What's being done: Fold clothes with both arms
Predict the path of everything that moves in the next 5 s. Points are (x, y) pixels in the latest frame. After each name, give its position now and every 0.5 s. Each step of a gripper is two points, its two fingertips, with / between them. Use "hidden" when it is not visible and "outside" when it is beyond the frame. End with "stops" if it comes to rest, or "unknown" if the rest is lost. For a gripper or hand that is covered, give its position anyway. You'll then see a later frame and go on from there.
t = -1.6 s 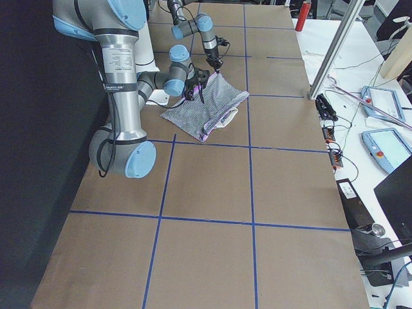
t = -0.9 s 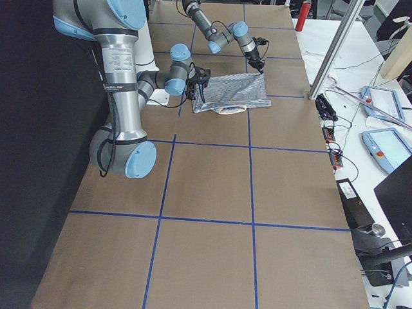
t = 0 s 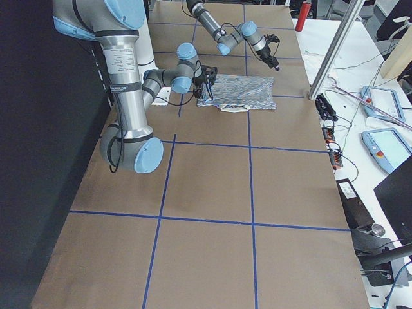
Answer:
robot's left gripper: (272, 69)/(278, 71) (258, 59)/(264, 64) (251, 51)/(256, 57) stops
robot's right gripper: (206, 84)/(202, 98) (212, 90)/(211, 101) (213, 95)/(215, 105) (210, 100)/(212, 108) (208, 102)/(211, 111) (211, 105)/(215, 113) (211, 108)/(215, 117) (209, 95)/(213, 105) (205, 96)/(208, 103) (205, 100)/(207, 103) (206, 102)/(206, 102)

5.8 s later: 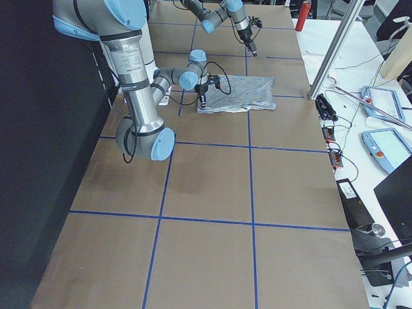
robot's left gripper: (250, 52)/(255, 57) (250, 52)/(255, 57) (251, 52)/(255, 57) (250, 52)/(255, 56) (250, 51)/(255, 56) (250, 51)/(255, 56) (249, 51)/(254, 56) (245, 50)/(249, 53) (244, 48)/(248, 50) stops
robot's right gripper: (203, 107)/(203, 107) (203, 109)/(203, 113) (225, 98)/(227, 107) (237, 102)/(241, 110) (238, 107)/(242, 115) (245, 116)/(250, 124) (253, 107)/(259, 116) (254, 96)/(259, 106) (258, 105)/(264, 114) (257, 110)/(263, 119) (261, 111)/(268, 120)

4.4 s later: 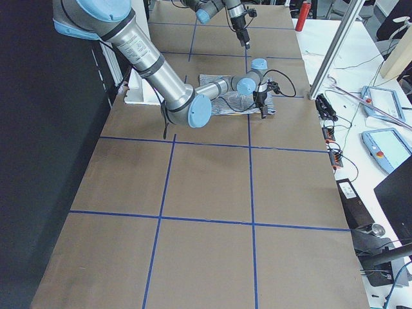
robot's left gripper: (244, 47)/(248, 50) (244, 47)/(248, 50) (244, 47)/(248, 50) (235, 50)/(241, 52) (210, 61)/(218, 66) (201, 70)/(209, 76) (200, 72)/(207, 78) (199, 74)/(206, 79) (201, 76)/(204, 78) (202, 76)/(202, 77) (202, 74)/(202, 74)
robot's right gripper: (257, 109)/(263, 118) (259, 111)/(266, 119) (264, 113)/(271, 122) (260, 103)/(266, 113) (243, 97)/(244, 109) (234, 98)/(234, 110) (233, 97)/(233, 109) (233, 96)/(233, 109) (233, 97)/(233, 109) (232, 96)/(232, 109) (225, 89)/(221, 101)

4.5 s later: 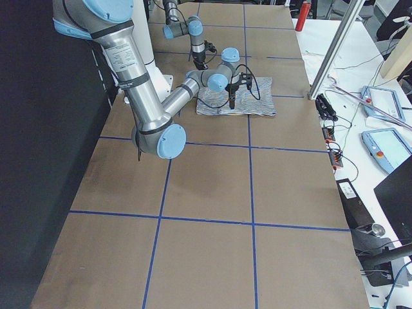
robot's right gripper: (232, 96)/(232, 108) (225, 89)/(220, 101) (215, 90)/(204, 98) (208, 94)/(197, 101) (208, 101)/(197, 107) (207, 102)/(197, 108) (207, 103)/(196, 109) (206, 103)/(196, 109) (205, 104)/(196, 108) stops

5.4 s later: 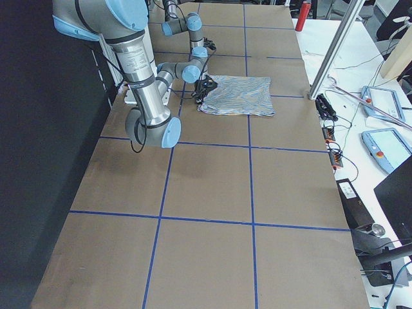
striped shirt: (235, 95) (231, 94) (227, 92) (223, 91) (225, 91) (228, 91) (231, 91) stops
robot's left gripper: (202, 75)/(202, 75) (201, 74)/(201, 74) (190, 70)/(190, 71) (187, 67)/(188, 67) (206, 60)/(206, 60) (222, 62)/(222, 62) (227, 64)/(227, 64) (245, 66)/(248, 67) (256, 62)/(264, 66) (256, 58)/(264, 61) (256, 56)/(264, 59)
robot's right gripper: (201, 104)/(201, 104) (202, 101)/(202, 101) (197, 96)/(197, 96) (193, 93)/(193, 93) (211, 88)/(211, 88) (233, 86)/(233, 86) (244, 90)/(244, 90) (253, 91)/(252, 92) (267, 89)/(259, 98) (256, 82)/(248, 93) (226, 83)/(221, 93)

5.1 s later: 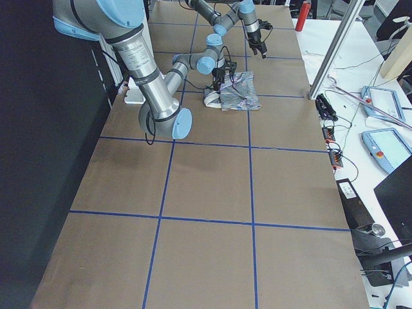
robot's left gripper: (256, 56)/(264, 59) (256, 56)/(264, 59) (255, 55)/(263, 59) (255, 55)/(263, 59) (255, 55)/(263, 59) (256, 55)/(263, 58) (256, 55)/(264, 58) (256, 55)/(264, 58) (252, 62)/(258, 65) (244, 71)/(249, 74) (244, 72)/(248, 75)
robot's right gripper: (223, 83)/(219, 93) (218, 84)/(219, 92) (213, 85)/(216, 92) (212, 89)/(215, 94) (212, 92)/(214, 93) (213, 92)/(213, 93) (217, 91)/(217, 91) (223, 88)/(223, 88) (229, 88)/(229, 88) stops

